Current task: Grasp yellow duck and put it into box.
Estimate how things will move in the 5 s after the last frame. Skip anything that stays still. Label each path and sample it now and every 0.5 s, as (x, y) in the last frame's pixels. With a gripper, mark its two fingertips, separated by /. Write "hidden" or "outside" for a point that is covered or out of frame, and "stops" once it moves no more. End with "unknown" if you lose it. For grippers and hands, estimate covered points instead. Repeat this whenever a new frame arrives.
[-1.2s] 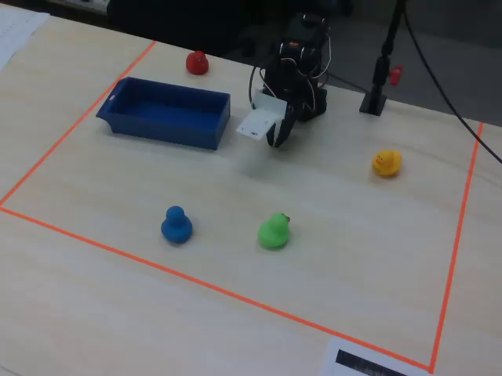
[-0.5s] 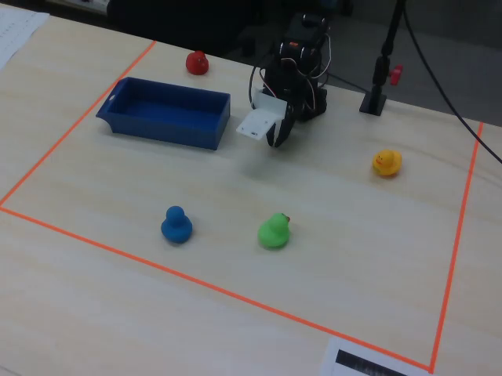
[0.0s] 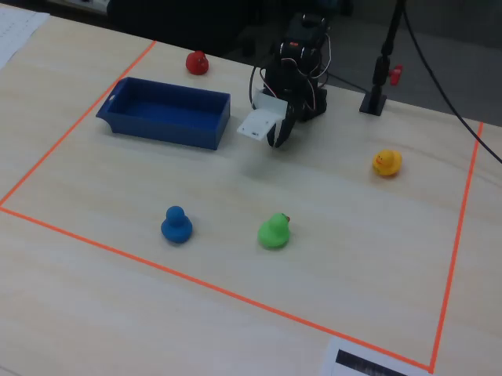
yellow rubber duck: (387, 163) (387, 163) (387, 163) (387, 163) (387, 163) (387, 163) (387, 163) (387, 163) (387, 163) (387, 163) (375, 156)
black robot gripper: (271, 146)/(276, 147) (272, 144)/(281, 147) (272, 138)/(303, 146) (278, 112)/(332, 112) (324, 126)/(376, 127) (360, 139)/(409, 142) (354, 145)/(401, 150) (363, 145)/(411, 148) (367, 151)/(415, 153) (369, 156)/(415, 159) (361, 152)/(395, 155)

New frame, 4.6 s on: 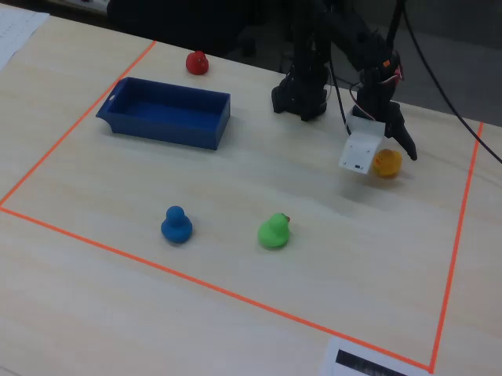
yellow rubber duck: (387, 163) (373, 154) (358, 145) (232, 107) (183, 94) (156, 93) (154, 102) (148, 100) stops
black robot gripper: (369, 157)/(415, 161) (359, 150)/(389, 154) (349, 143)/(364, 147) (231, 106)/(238, 113) (184, 93)/(187, 101) (158, 91)/(158, 100) (158, 96)/(160, 107) (186, 104)/(193, 116) (267, 144)/(272, 145) (272, 146)/(277, 148) (272, 146)/(278, 148)

